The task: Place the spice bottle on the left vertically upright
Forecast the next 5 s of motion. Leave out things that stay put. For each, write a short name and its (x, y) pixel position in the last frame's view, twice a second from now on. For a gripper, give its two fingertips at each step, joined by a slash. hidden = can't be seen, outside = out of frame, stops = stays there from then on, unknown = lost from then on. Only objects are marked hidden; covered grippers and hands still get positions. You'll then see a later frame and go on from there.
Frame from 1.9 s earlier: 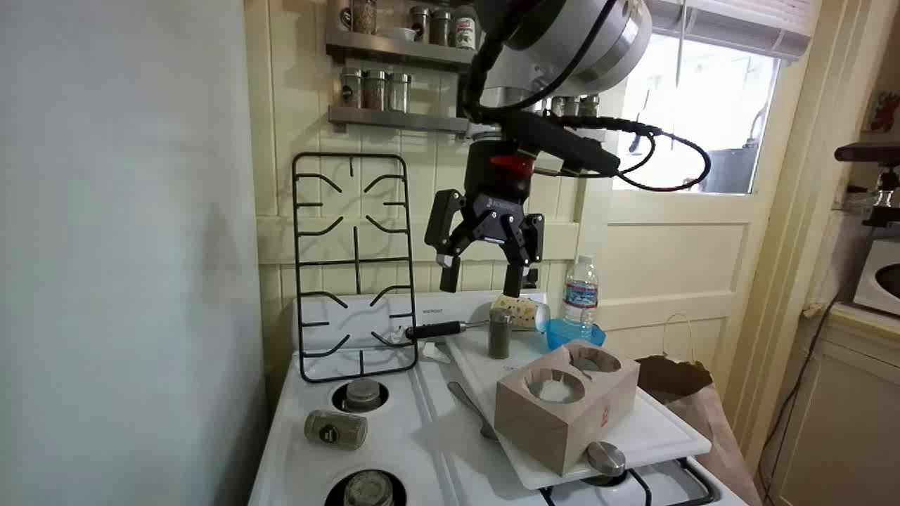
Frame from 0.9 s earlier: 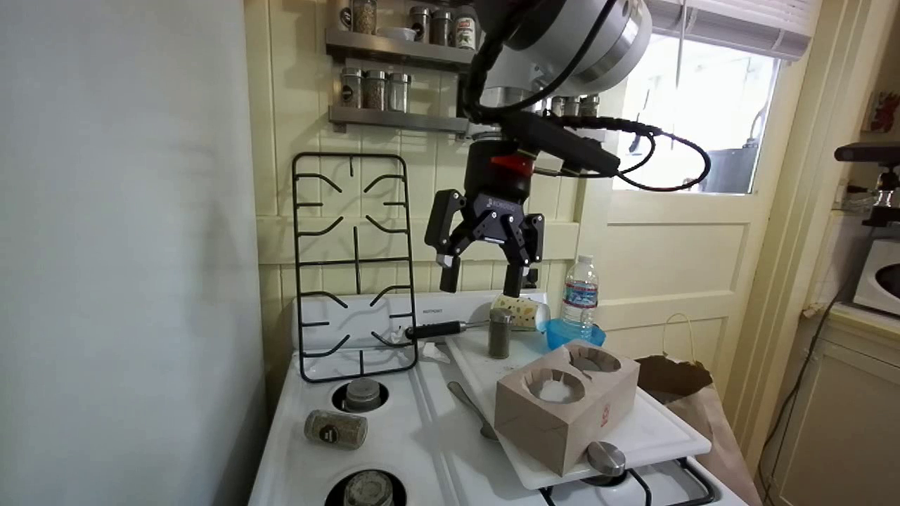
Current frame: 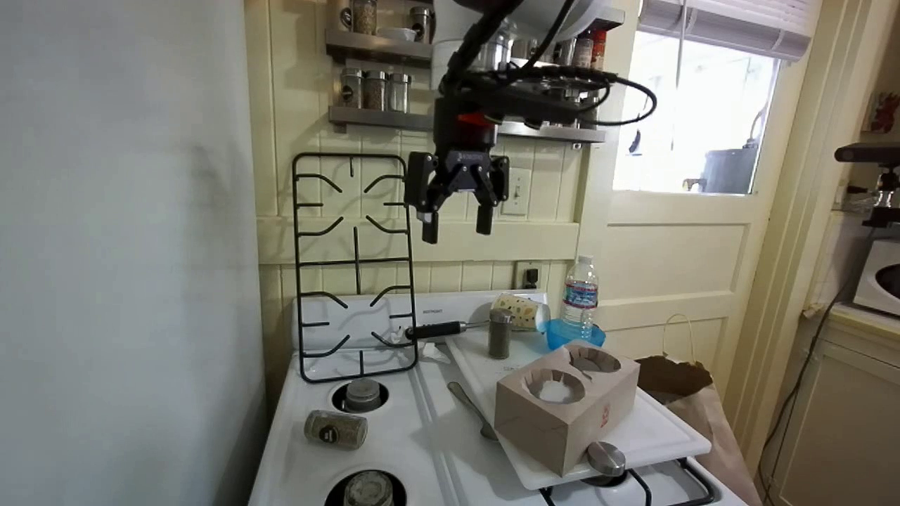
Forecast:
gripper: (482, 234)/(433, 243) (424, 194)/(376, 218) (406, 240)/(365, 270) (405, 246)/(366, 276) (385, 291)/(367, 327) (369, 324)/(358, 361) (369, 324)/(358, 360) (352, 323)/(335, 362) (352, 351)/(319, 388) (364, 377)/(337, 411) (337, 371)/(317, 407)

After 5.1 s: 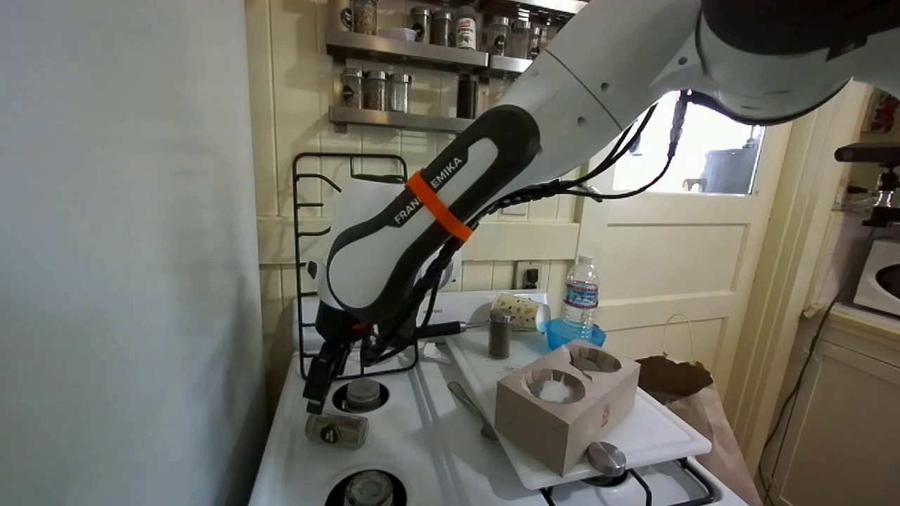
glass spice bottle with round black label: (336, 429) (336, 429) (337, 429) (331, 410) (325, 377) (324, 363) (324, 377) (326, 390) (322, 393) (307, 380) (305, 384)
gripper: (335, 373)/(316, 409) (344, 401)/(327, 439) (334, 416)/(319, 450) (321, 419)/(311, 440) (307, 355)/(295, 374) (313, 349)/(299, 367) (307, 362)/(294, 380) (314, 382)/(305, 402) (304, 381)/(297, 402) (290, 365)/(282, 387) (289, 372)/(280, 392)

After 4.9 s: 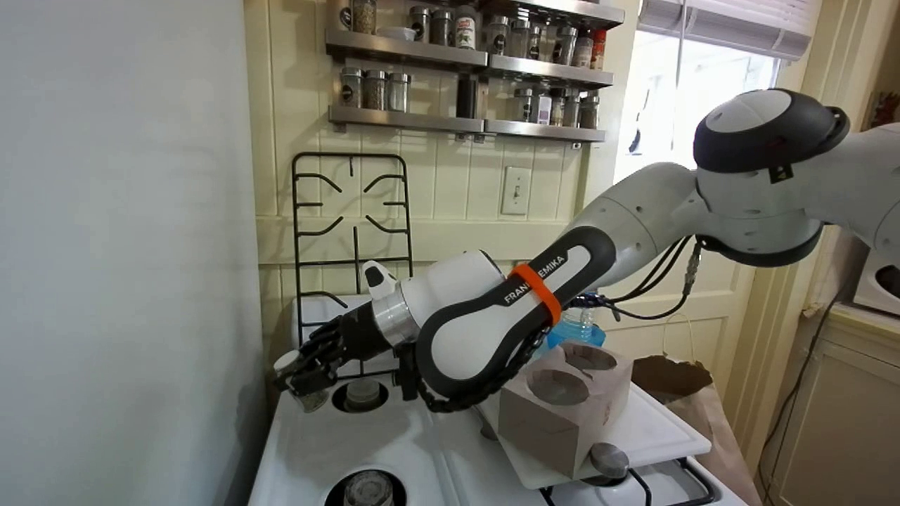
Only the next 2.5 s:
glass spice bottle with round black label: (301, 382) (315, 390) (319, 401) (318, 405) (317, 409) (316, 412)
small metal measuring cup: (609, 460) (609, 462) (612, 500) (605, 499) (599, 497) (593, 496)
gripper: (284, 366)/(275, 387) (301, 374)/(291, 393) (304, 384)/(295, 403) (305, 386)/(294, 410) (311, 371)/(293, 405) (319, 329)/(299, 358)

